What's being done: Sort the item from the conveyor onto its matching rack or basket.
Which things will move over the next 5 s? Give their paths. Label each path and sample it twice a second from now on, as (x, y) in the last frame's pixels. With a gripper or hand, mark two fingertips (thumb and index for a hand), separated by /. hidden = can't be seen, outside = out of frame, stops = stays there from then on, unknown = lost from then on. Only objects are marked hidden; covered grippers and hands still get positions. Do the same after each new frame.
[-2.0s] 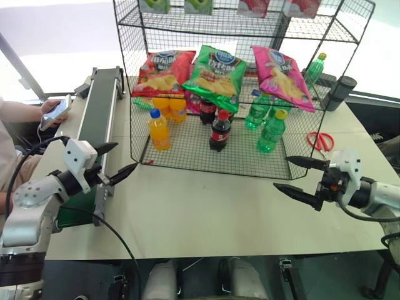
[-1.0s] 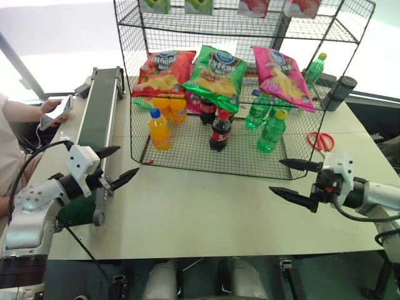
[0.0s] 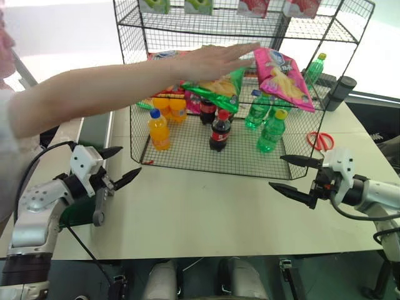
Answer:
pink chip bag: (282, 77) (285, 79) (288, 79) (182, 74) (71, 48) (80, 48) (102, 80) (102, 84) (100, 94) (96, 104) (93, 116)
smartphone: hidden hidden hidden hidden (60, 109) (62, 109) (62, 111) (55, 115) (29, 127) (21, 136) (26, 133)
left gripper: (123, 147)/(142, 167) (126, 149)/(144, 169) (126, 148)/(144, 168) (126, 148)/(145, 168) (127, 149)/(146, 169) (125, 152)/(144, 172) (121, 152)/(141, 172) (107, 150)/(129, 168) (76, 149)/(103, 171) (41, 154)/(66, 179) (47, 153)/(70, 180)
right gripper: (279, 157)/(268, 182) (277, 157)/(266, 183) (276, 156)/(264, 182) (275, 157)/(264, 183) (272, 158)/(262, 185) (269, 156)/(260, 183) (268, 155)/(259, 182) (258, 155)/(251, 182) (236, 151)/(230, 177) (212, 146)/(209, 178) (214, 148)/(209, 178)
hand on the left: outside outside outside outside (62, 98)/(73, 112) (65, 97)/(74, 111) (65, 100)/(73, 111) (60, 106)/(72, 112) (38, 112)/(46, 125) (32, 124)/(38, 139) (34, 123)/(36, 137)
hand on the right: (233, 48)/(258, 44) (253, 60)/(273, 56) (262, 67)/(271, 64) (169, 42)/(175, 38) (54, 15)/(60, 10) (76, 32)/(79, 28) (118, 67)/(123, 66) (103, 70)/(114, 71) outside outside outside

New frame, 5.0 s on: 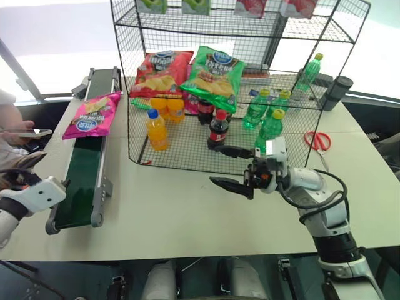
pink chip bag: (93, 116) (90, 129) (87, 144) (86, 157) (83, 157) (71, 156) (128, 164) (161, 166) (174, 171) (176, 169) (212, 154)
smartphone: (26, 133) (23, 136) (19, 134) (17, 136) (17, 136) (17, 136) (15, 138) (14, 138) (15, 137) stops
left gripper: (47, 153)/(70, 180) (59, 153)/(80, 177) (62, 151)/(82, 175) (70, 156)/(83, 173) (79, 164)/(80, 167) (71, 161)/(73, 164) (127, 168)/(130, 171) (155, 171)/(158, 173) (168, 175)/(170, 178) (168, 173)/(170, 176) (156, 159)/(160, 172)
right gripper: (214, 148)/(209, 178) (215, 149)/(210, 179) (216, 149)/(210, 178) (218, 148)/(211, 178) (219, 148)/(212, 178) (220, 152)/(214, 181) (218, 171)/(220, 192) (214, 175)/(218, 192) (208, 184)/(208, 200) (207, 190)/(208, 193) (233, 179)/(233, 182)
hand on the left: (34, 123)/(36, 137) (30, 126)/(32, 140) (26, 125)/(28, 139) (24, 126)/(26, 141) (24, 125)/(26, 141) (24, 126)/(25, 141) (21, 128)/(23, 142) (20, 128)/(21, 144) (21, 127)/(22, 143) (22, 127)/(23, 142) (24, 126)/(25, 141)

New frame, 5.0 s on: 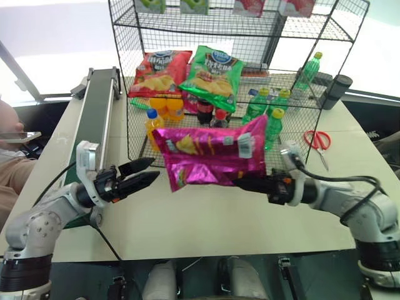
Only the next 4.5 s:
pink chip bag: (212, 154) (243, 125) (274, 96) (291, 77) (287, 81) (283, 85) (279, 83) (277, 78) (282, 80) (286, 82)
smartphone: (17, 136) (18, 136) (18, 136) (18, 137) (13, 140) (9, 143) (9, 147) (9, 148) (6, 147) (3, 146)
left gripper: (156, 159)/(160, 172) (165, 147)/(174, 163) (174, 135)/(187, 154) (182, 131)/(198, 152) (184, 135)/(200, 156) (185, 139)/(202, 160) (186, 141)/(203, 162) (185, 141)/(203, 163) (187, 142)/(204, 164) (188, 142)/(206, 166)
right gripper: (233, 179)/(233, 182) (268, 141)/(269, 141) (303, 102)/(305, 100) (319, 79)/(322, 77) (306, 91)/(309, 89) (293, 102)/(295, 101) (286, 100)/(288, 99) (284, 96)/(288, 89) (283, 108)/(295, 88) (284, 116)/(305, 84)
hand on the left: (24, 126)/(25, 141) (25, 126)/(25, 141) (26, 126)/(26, 141) (25, 126)/(26, 142) (21, 131)/(22, 144) (16, 135)/(19, 146) (12, 138)/(18, 150) (11, 139)/(19, 152) (10, 134)/(18, 147) (9, 130)/(17, 143)

